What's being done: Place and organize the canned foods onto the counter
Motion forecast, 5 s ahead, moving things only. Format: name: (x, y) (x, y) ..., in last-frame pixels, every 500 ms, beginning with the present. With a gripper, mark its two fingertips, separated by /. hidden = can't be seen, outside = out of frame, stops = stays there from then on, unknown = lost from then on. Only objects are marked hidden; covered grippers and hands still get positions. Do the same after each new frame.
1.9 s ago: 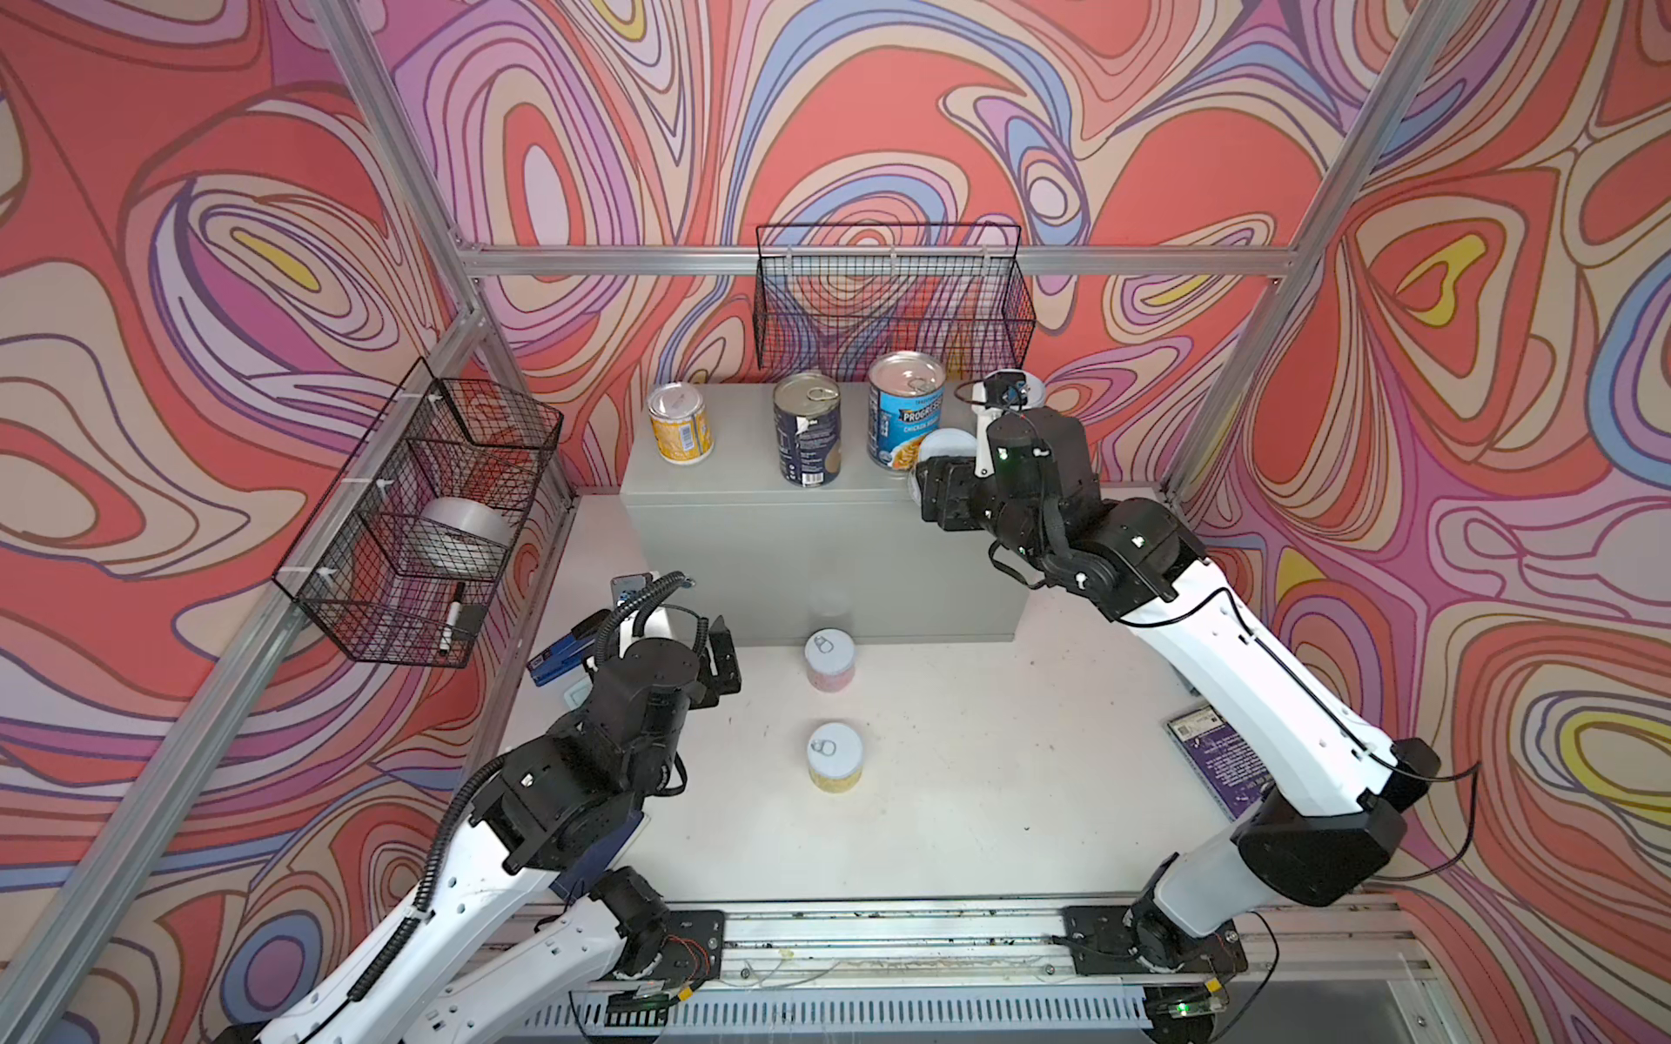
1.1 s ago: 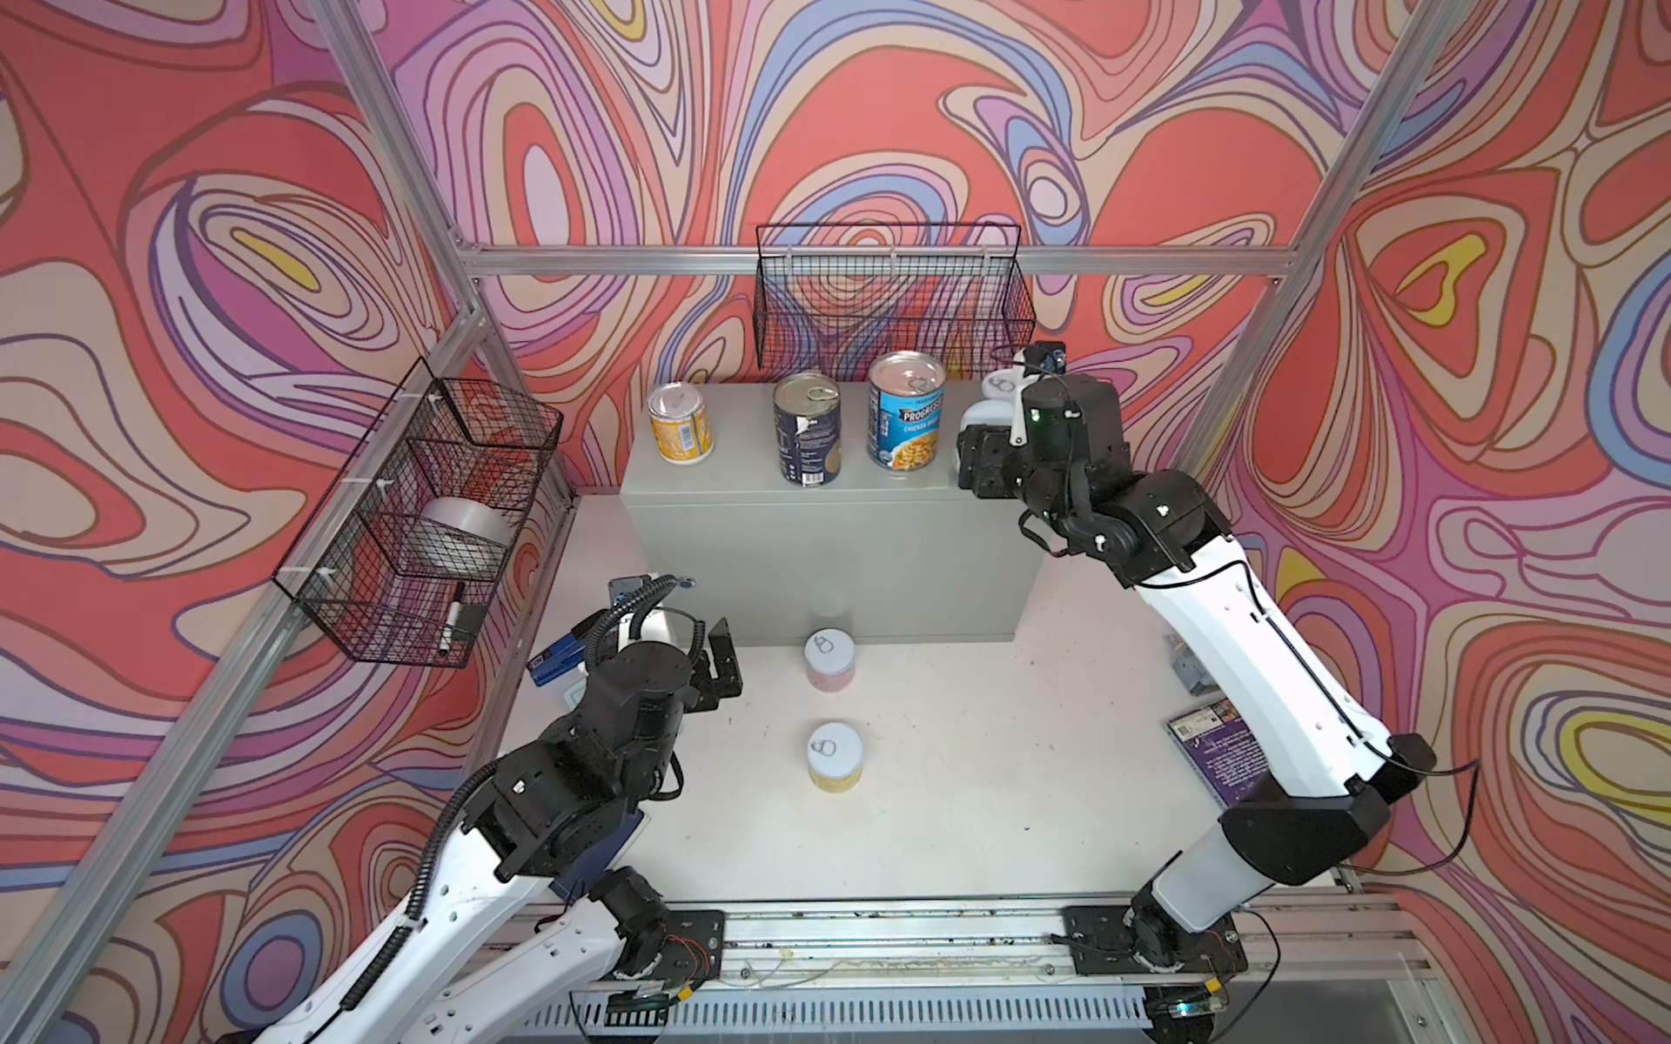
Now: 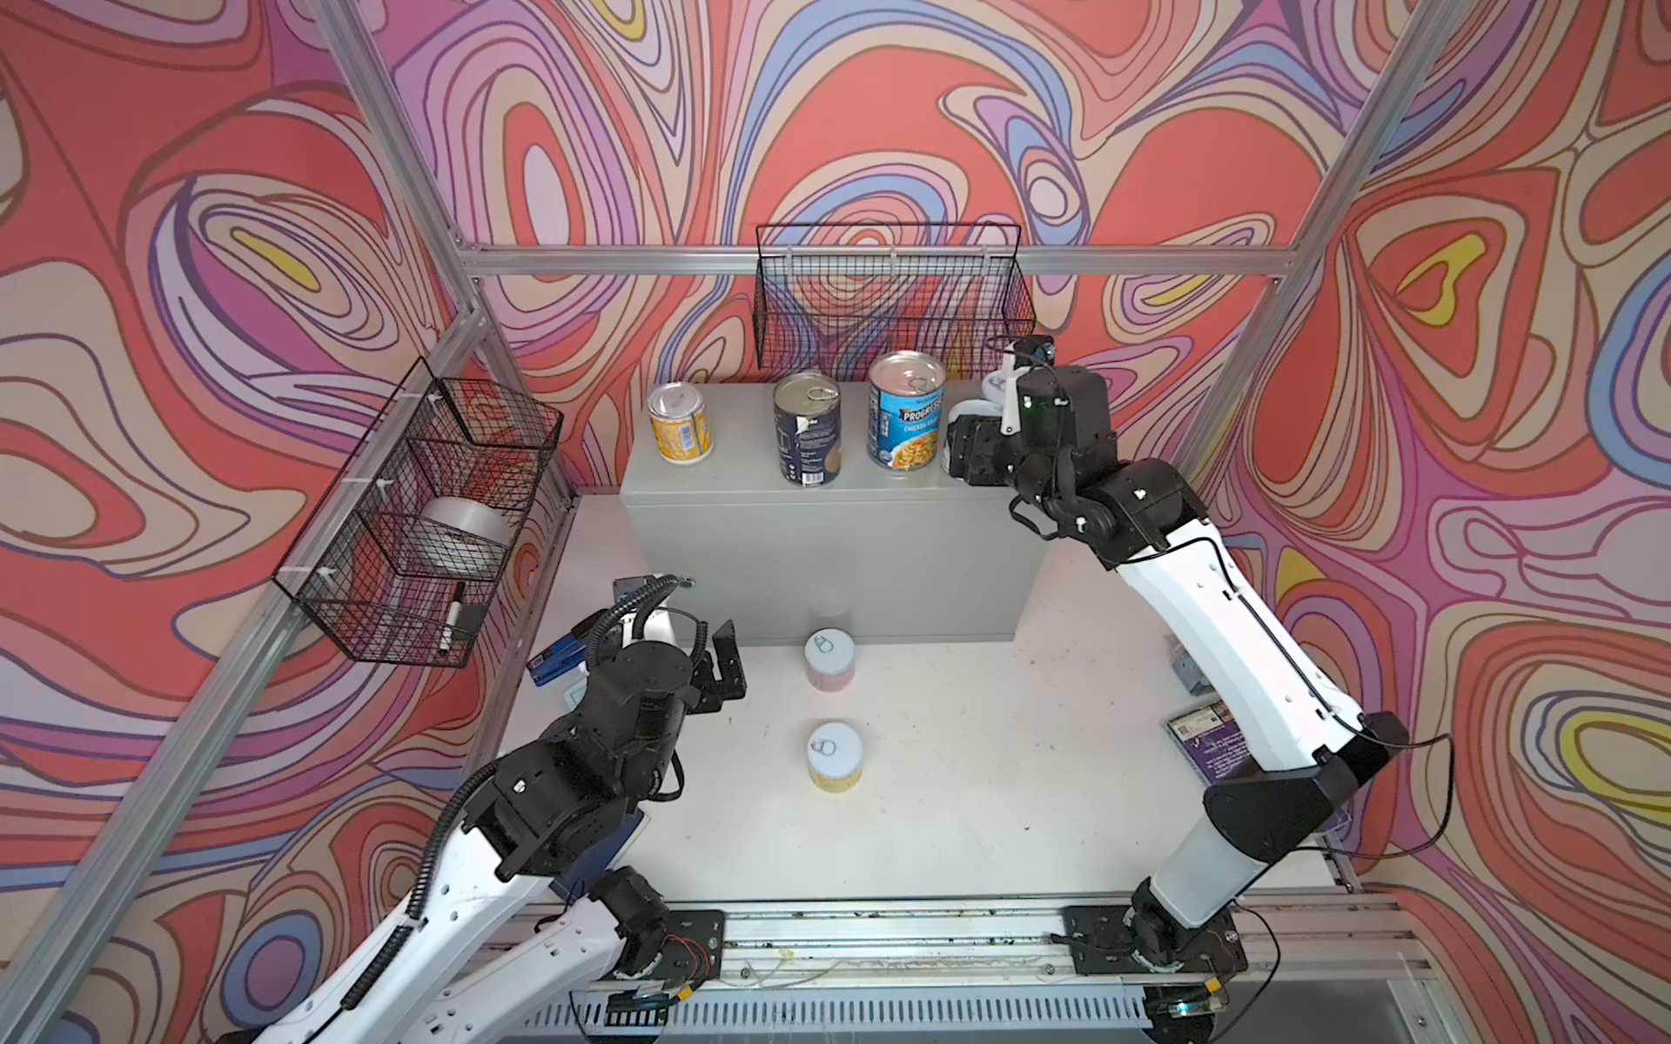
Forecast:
robot's left gripper: (647, 633)/(731, 625) (662, 634)/(745, 628) (678, 632)/(758, 628) (695, 627)/(773, 624) (708, 631)/(785, 627) (705, 630)/(781, 626) (684, 640)/(762, 634) (664, 645)/(744, 636) (657, 647)/(737, 638) (657, 649)/(737, 638) (648, 658)/(728, 645)
robot's right gripper: (953, 430)/(1011, 432) (953, 442)/(1023, 445) (976, 463)/(1049, 464) (1001, 517)/(1073, 520) (986, 578)/(1049, 584) (922, 623)/(978, 628) (847, 706)/(895, 701) (814, 717)/(861, 708) (813, 743)/(867, 728) (816, 758)/(869, 741) (814, 761)/(868, 743)

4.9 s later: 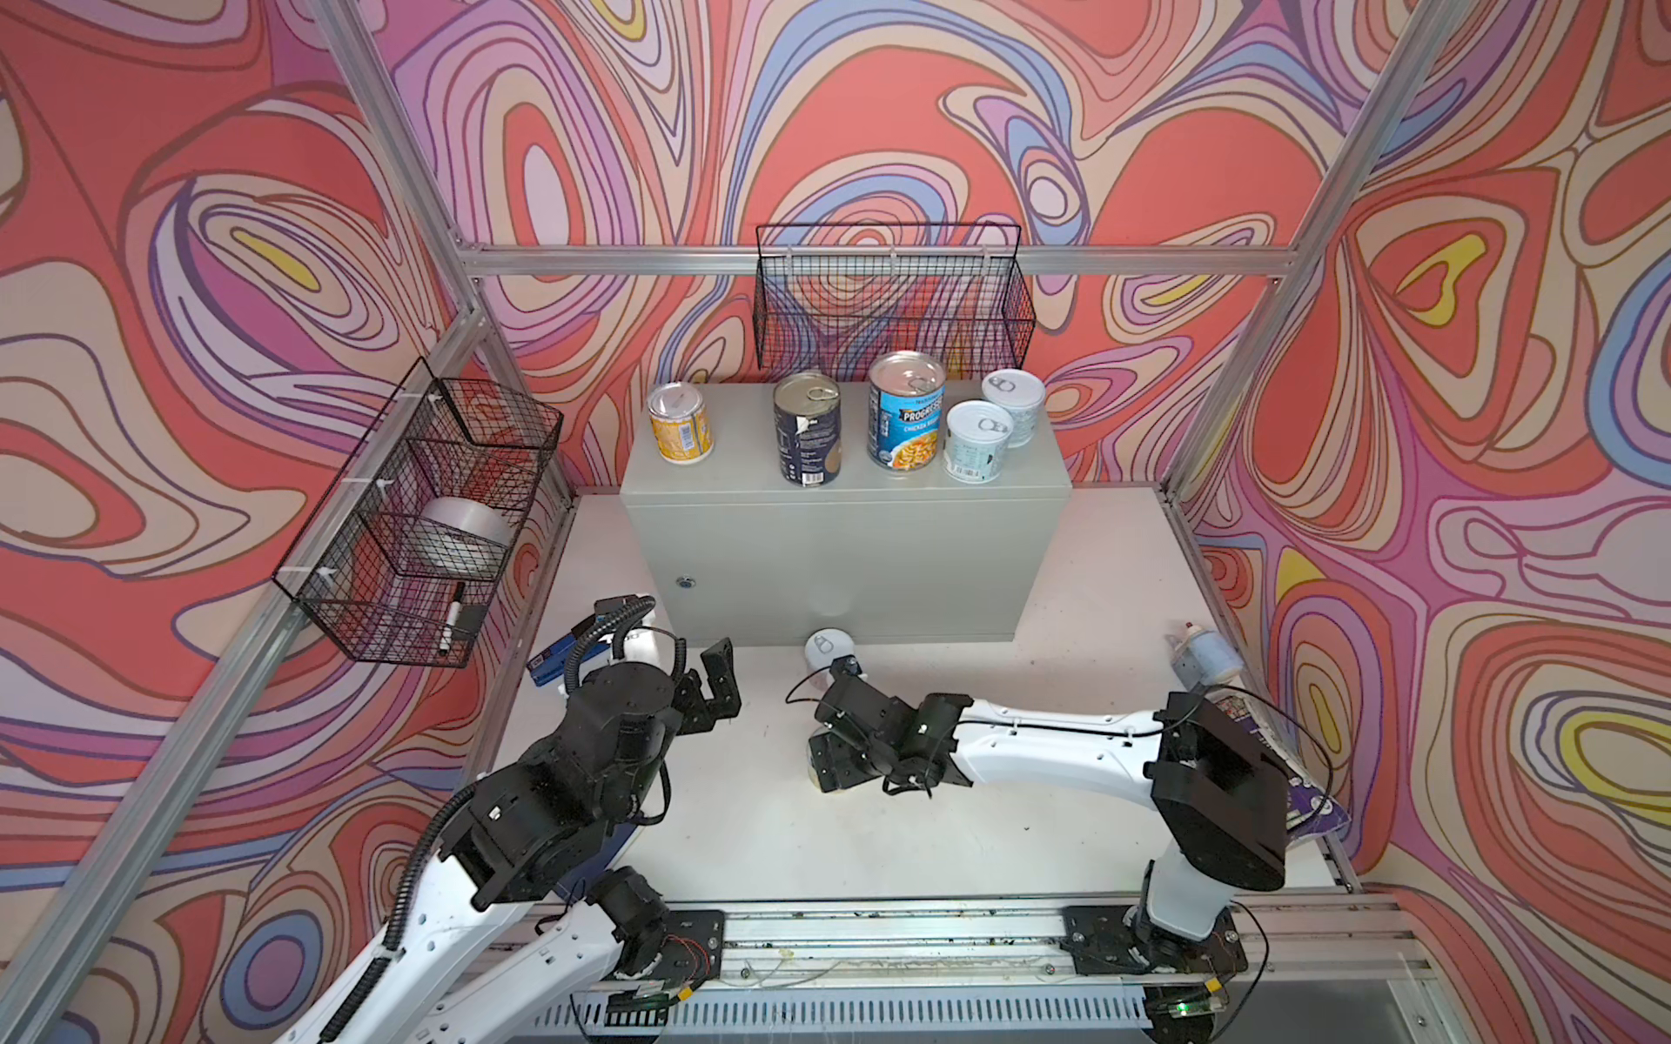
yellow can with white lid: hidden hidden hidden hidden hidden hidden (822, 671) (815, 640) (812, 556) (774, 517) (742, 499)
robot's left gripper: (649, 655)/(730, 643) (647, 662)/(726, 648) (647, 663)/(726, 649) (643, 665)/(722, 649) (637, 672)/(715, 655) (628, 673)/(707, 654) (625, 674)/(704, 655) (619, 678)/(698, 657) (617, 680)/(696, 658) (609, 685)/(688, 663) (602, 689)/(682, 667)
robot's right gripper: (814, 761)/(868, 743) (811, 764)/(865, 745) (806, 767)/(861, 747) (810, 771)/(859, 750) (808, 765)/(856, 745) (807, 750)/(856, 728) (808, 701)/(859, 680) (800, 658)/(852, 635) (792, 580)/(848, 556) (753, 511)/(810, 484) (725, 522)/(777, 490)

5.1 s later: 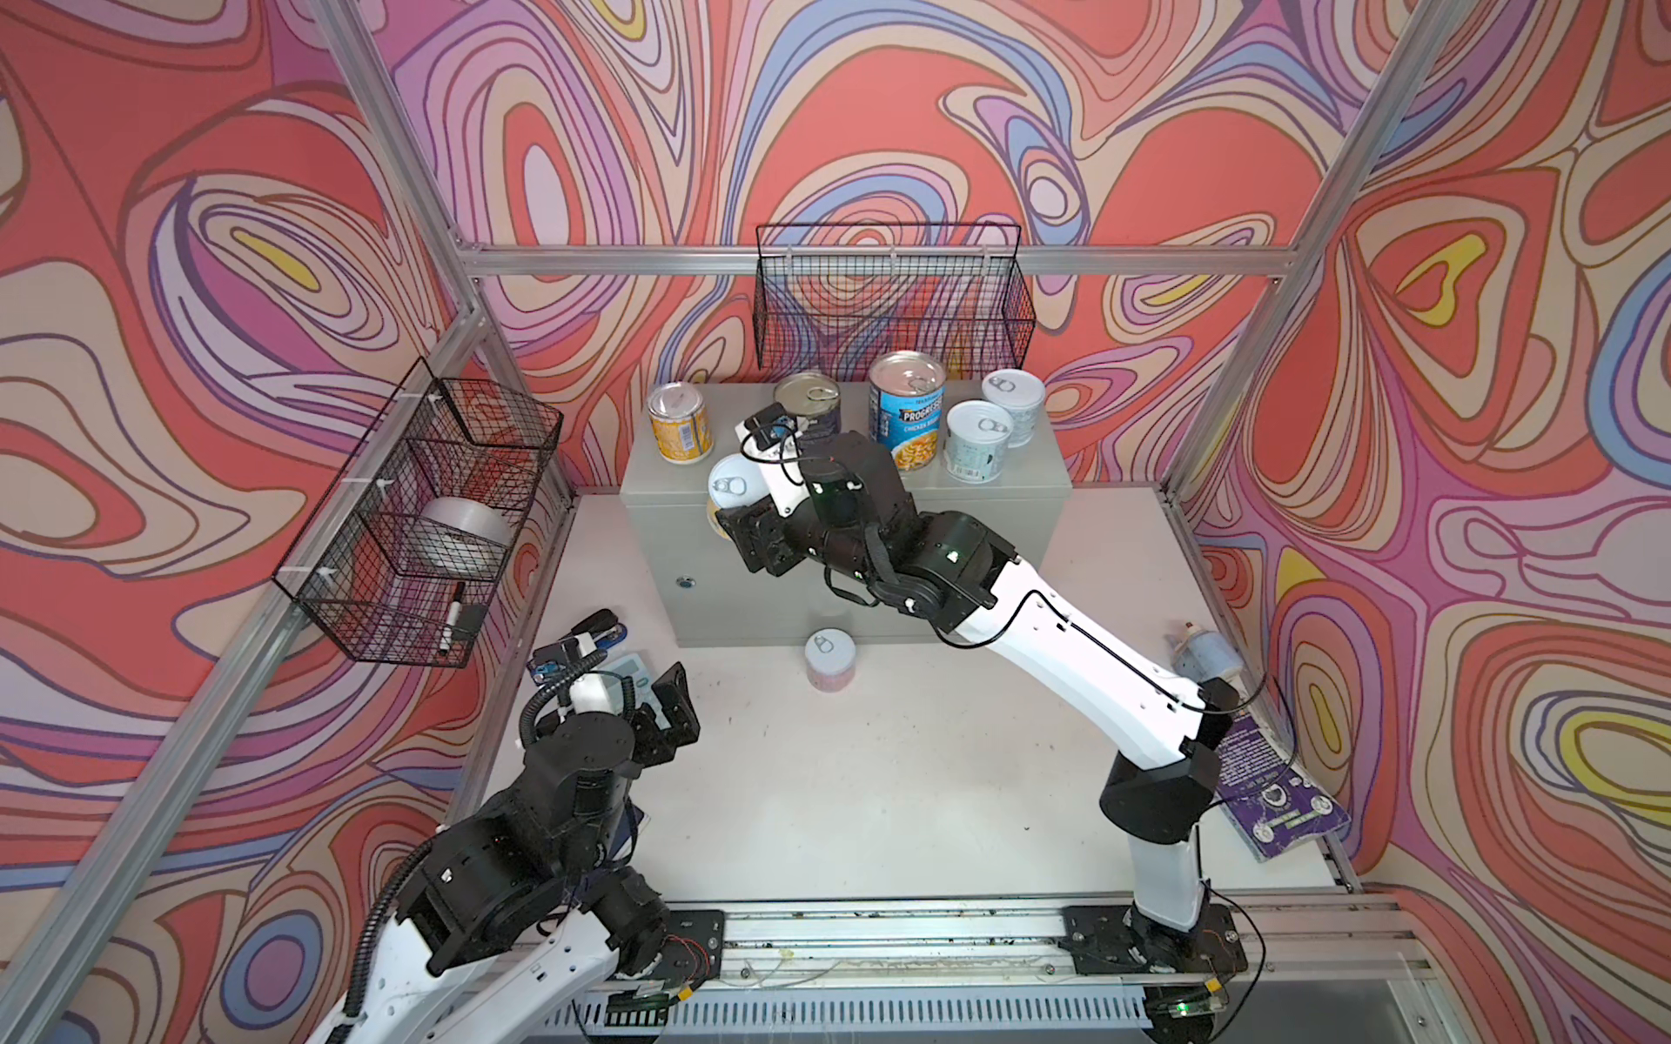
yellow can with white lid: (739, 496) (732, 472) (729, 463) (733, 456) (738, 449) (744, 442) stops
robot's right gripper: (722, 514)/(775, 481) (717, 484)/(771, 451) (713, 483)/(765, 450) (720, 476)/(773, 445) (723, 465)/(776, 437) (729, 449)/(781, 426) (729, 446)/(783, 424) (720, 460)/(782, 434) (721, 463)/(783, 435) (727, 465)/(790, 436) (765, 454)/(822, 429)

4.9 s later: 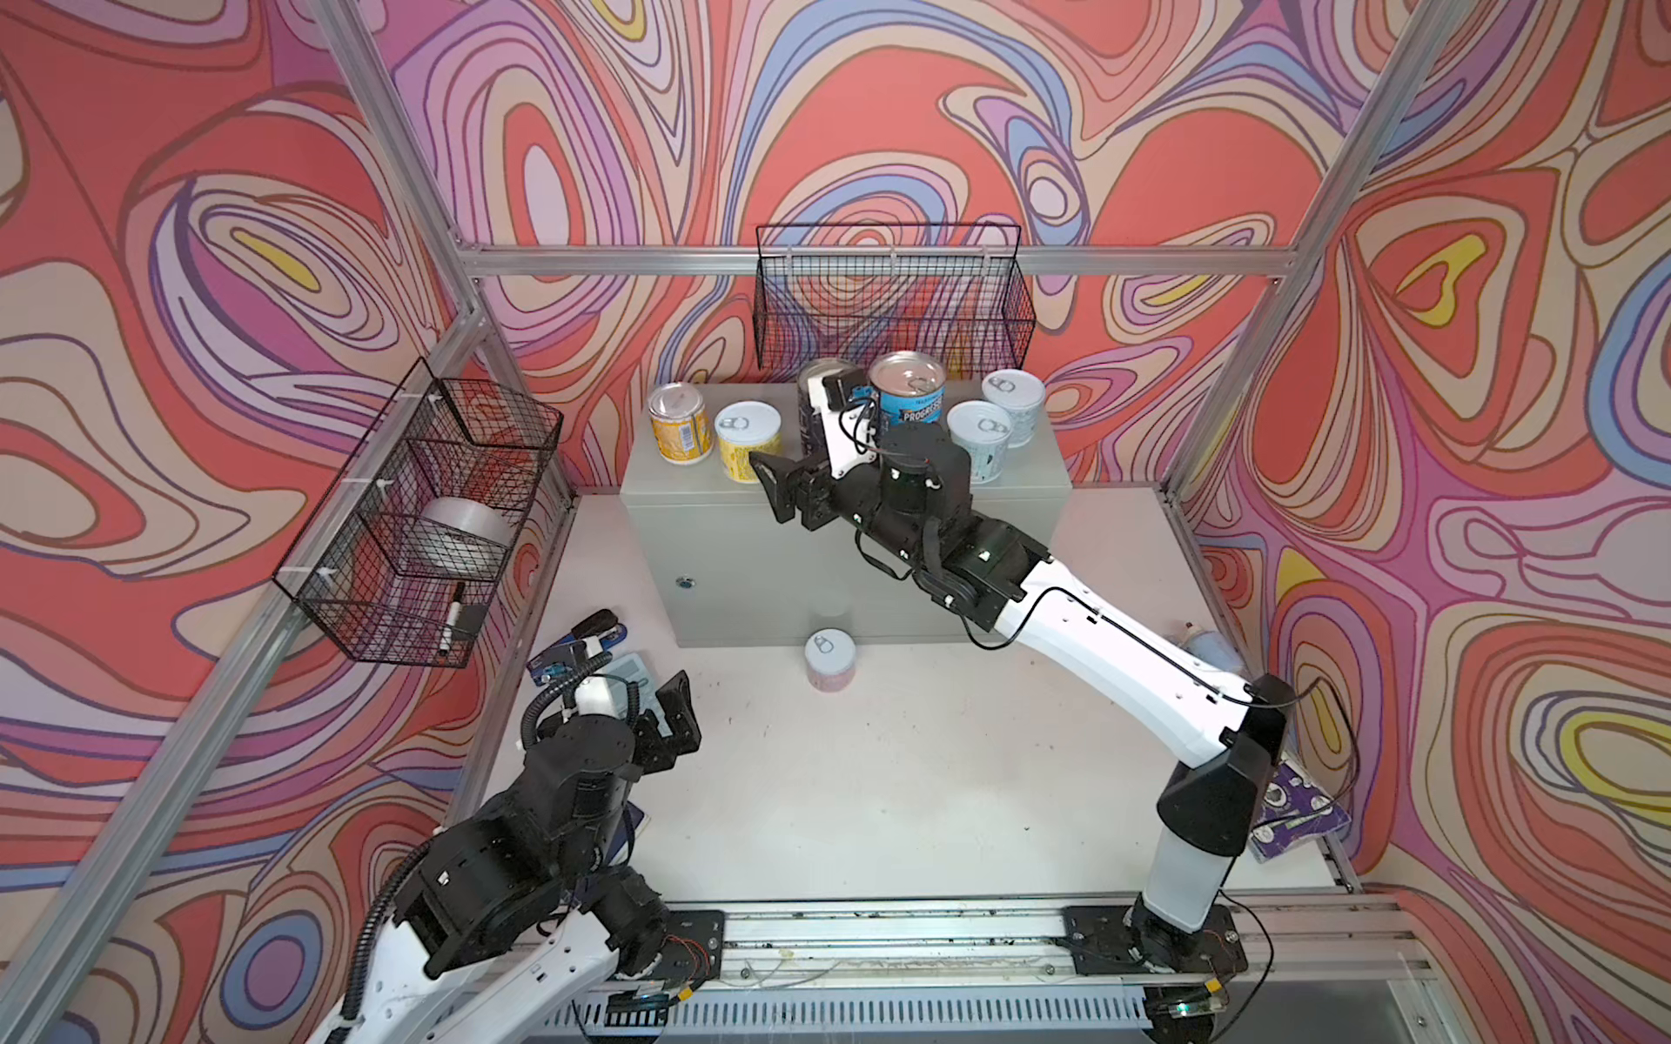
robot's right gripper: (753, 455)/(814, 428) (805, 475)/(852, 455) (814, 468)/(845, 456) (813, 454)/(830, 448) (811, 446)/(830, 440) (814, 444)/(833, 439) (804, 460)/(842, 449) (830, 543)/(880, 518) (841, 671)/(884, 641) (834, 702)/(879, 678) (818, 688)/(864, 668)

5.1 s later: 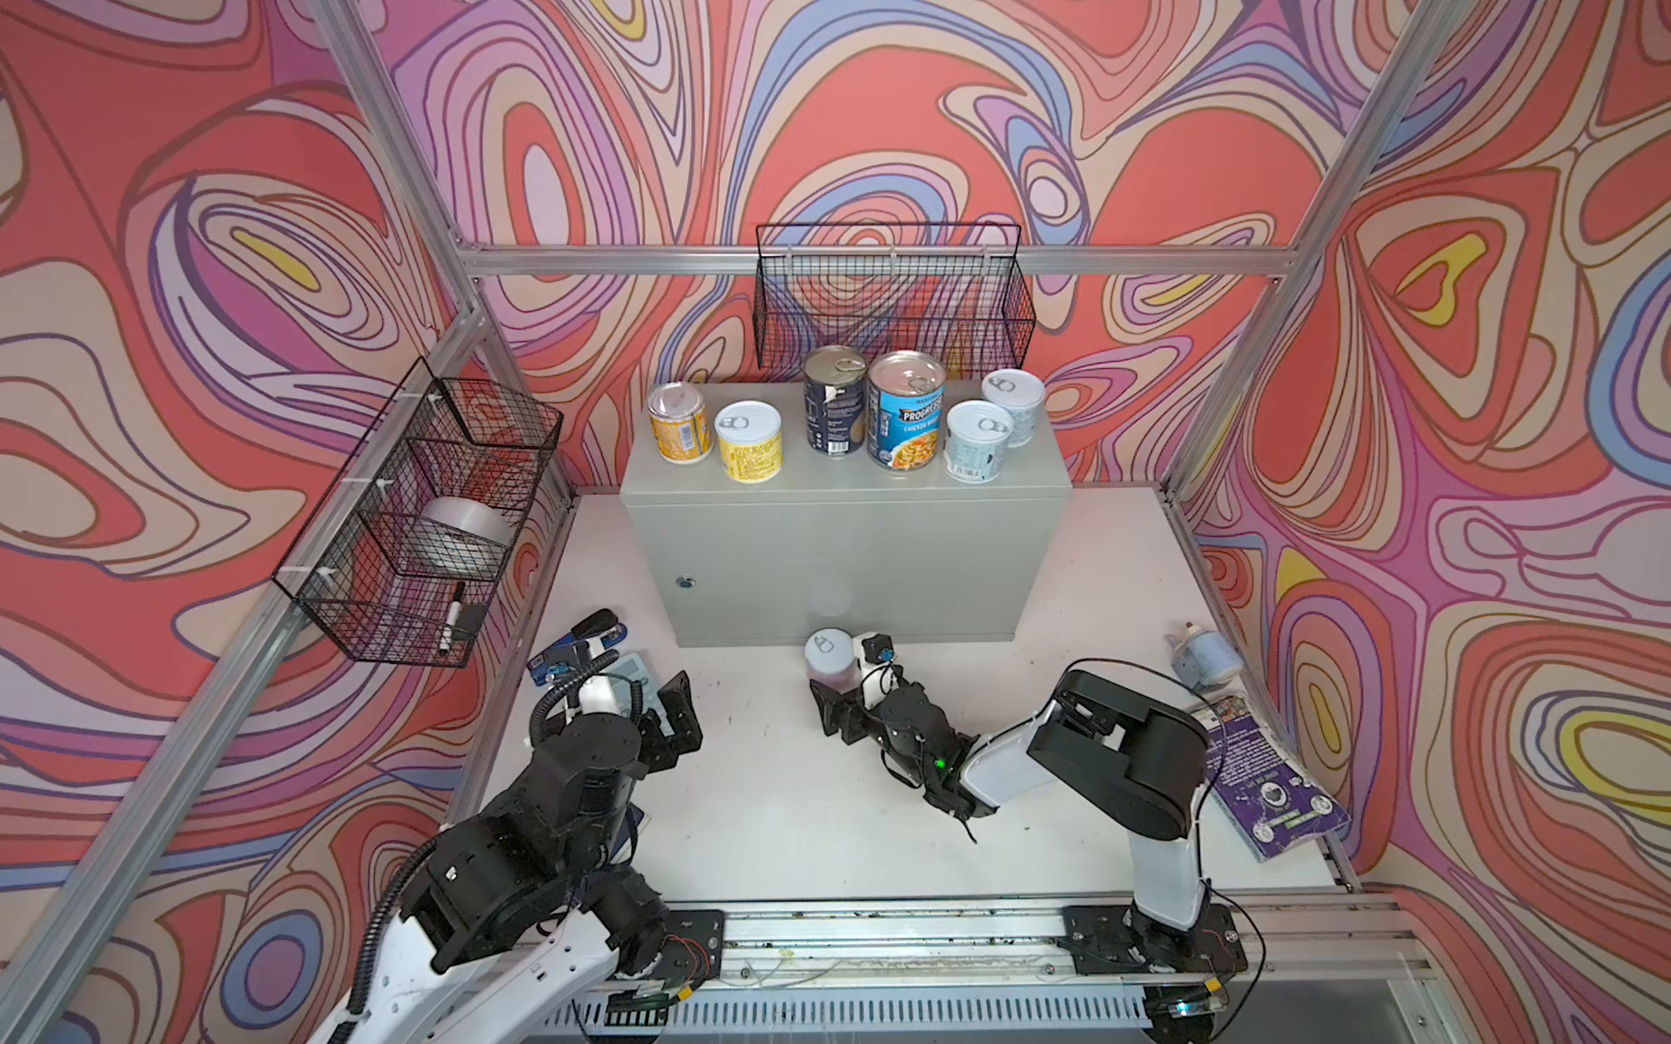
pink can with white lid: (830, 658) (829, 658) (828, 658) (825, 655) (826, 656) (827, 658) (826, 660) (834, 648) (834, 620) (812, 562) (789, 497)
robot's right gripper: (812, 684)/(857, 664) (813, 689)/(858, 671) (808, 676)/(853, 660) (800, 663)/(847, 649) (802, 661)/(845, 648) (804, 672)/(847, 657) (800, 685)/(845, 664) (802, 664)/(850, 639) (808, 641)/(858, 610) (772, 573)/(828, 536) (758, 511)/(816, 480)

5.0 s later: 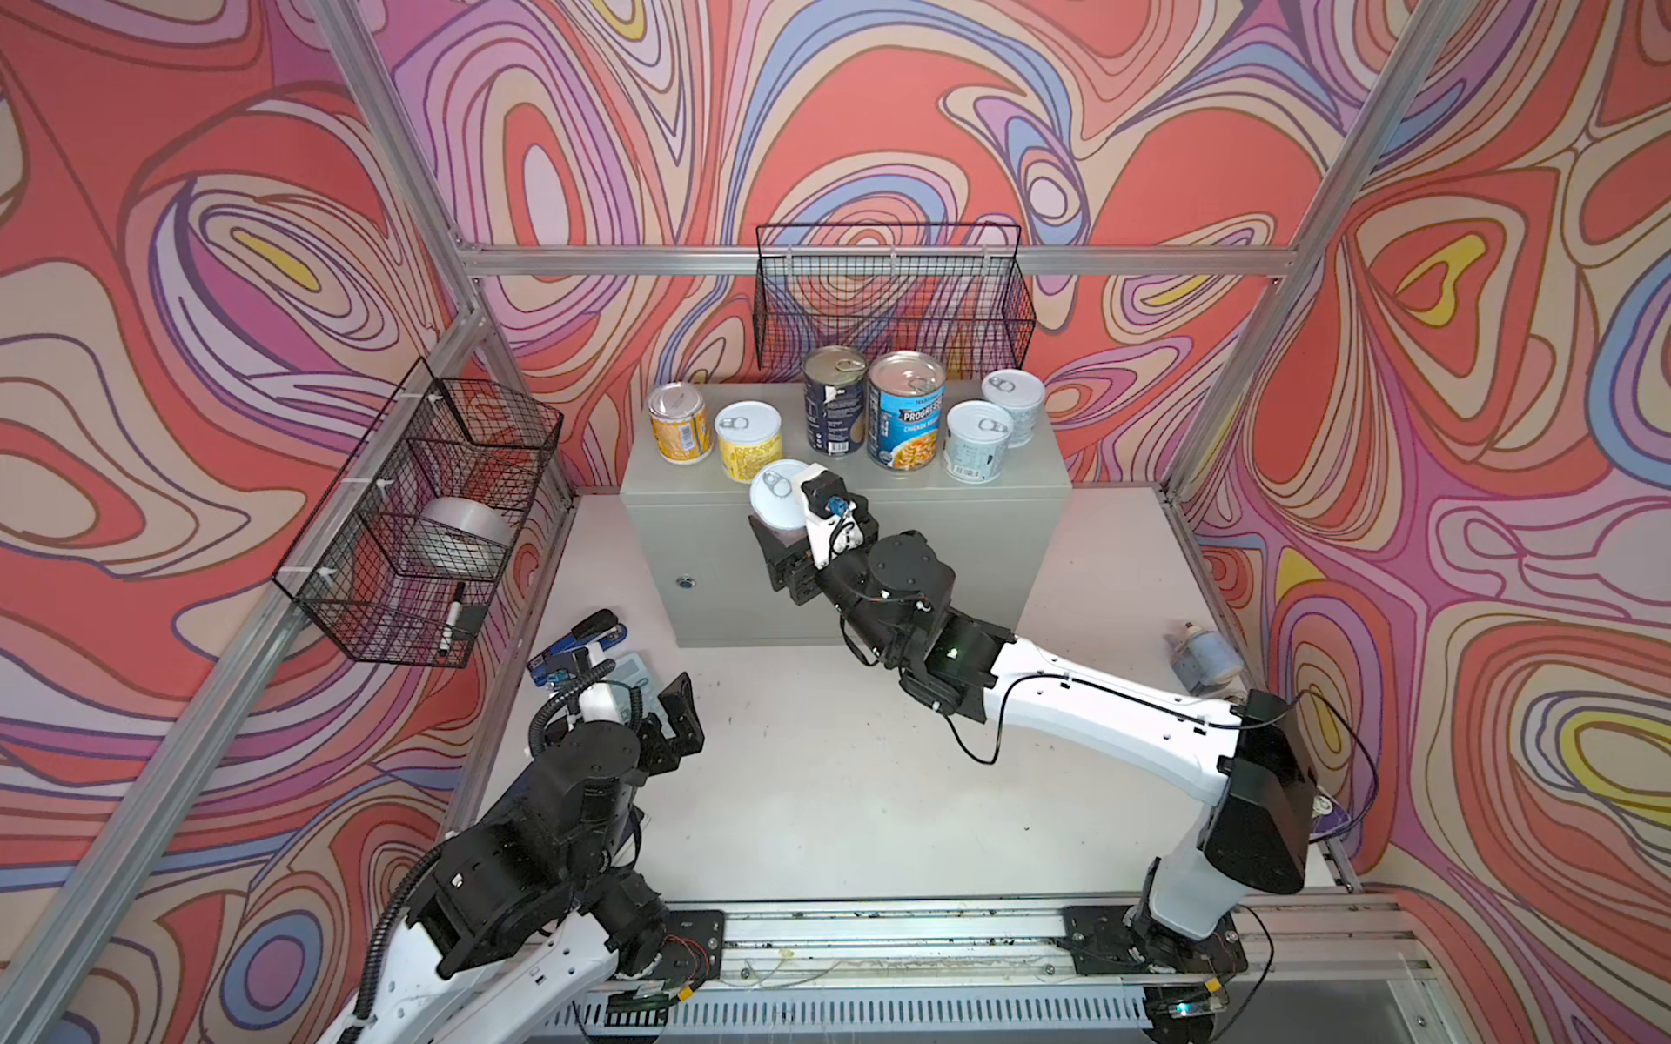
pink can with white lid: (786, 501) (827, 458) stops
robot's left gripper: (608, 697)/(687, 677) (598, 702)/(677, 681) (598, 702)/(677, 681) (598, 702)/(677, 680) (596, 703)/(676, 682) (595, 703)/(675, 682) (595, 703)/(675, 681) (593, 704)/(673, 682) (601, 702)/(681, 682) (611, 697)/(691, 677) (644, 676)/(722, 660)
robot's right gripper: (753, 517)/(811, 485) (794, 471)/(851, 448) (794, 473)/(850, 452) (798, 453)/(856, 437) (797, 453)/(854, 439) (796, 447)/(853, 433) (791, 441)/(861, 426) (791, 447)/(864, 429) (805, 472)/(876, 441) (867, 545)/(932, 497) (968, 594)/(1045, 566)

